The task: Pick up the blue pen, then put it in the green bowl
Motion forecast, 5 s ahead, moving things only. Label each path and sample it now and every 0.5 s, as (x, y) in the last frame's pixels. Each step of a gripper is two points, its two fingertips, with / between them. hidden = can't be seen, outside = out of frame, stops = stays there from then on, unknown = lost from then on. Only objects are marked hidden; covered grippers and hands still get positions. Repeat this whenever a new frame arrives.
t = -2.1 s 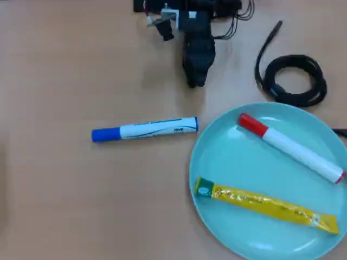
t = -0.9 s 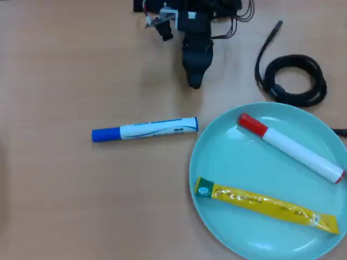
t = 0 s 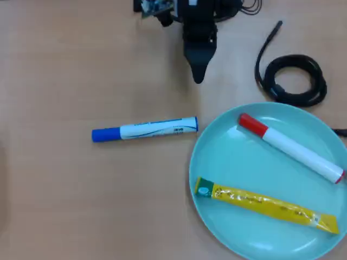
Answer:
blue-capped white marker: (145, 130) (145, 130) (145, 130) (145, 130) (145, 130) (145, 130) (145, 130) (145, 130) (145, 130) (144, 121) (144, 119)
gripper: (197, 88)/(197, 66) (192, 75)/(190, 55) (174, 74)/(175, 54) (157, 117)/(160, 87) (155, 133)/(158, 99) (156, 143)/(156, 109) (153, 142)/(154, 108) (155, 143)/(155, 109) (154, 149)/(154, 116) (152, 125)/(152, 121) (152, 123)/(152, 120)

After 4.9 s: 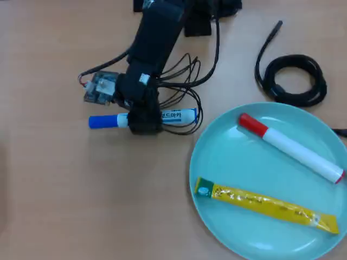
blue-capped white marker: (143, 119) (145, 118) (150, 121) (157, 100) (178, 78) (217, 70) (247, 89) (265, 119) (284, 150) (277, 154) (270, 157)
gripper: (152, 123)/(152, 120) (152, 123)/(153, 120) (155, 124)/(156, 122) (156, 117)/(158, 115) (171, 102)/(172, 100) (220, 96)/(220, 95) (257, 104)/(256, 103) (280, 140)/(279, 139) (292, 172)/(291, 170) (285, 176)/(286, 174) (274, 169)/(275, 167)

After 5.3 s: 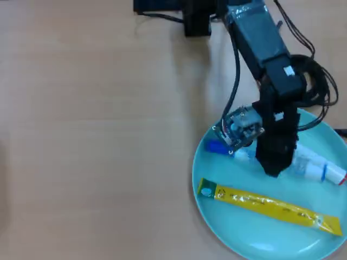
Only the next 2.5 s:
blue-capped white marker: (266, 159) (262, 175) (261, 174) stops
gripper: (276, 177)/(280, 169) (274, 192)/(284, 169) (257, 167)/(260, 143) (239, 122)/(234, 103) (206, 102)/(204, 85) (192, 93)/(193, 85)

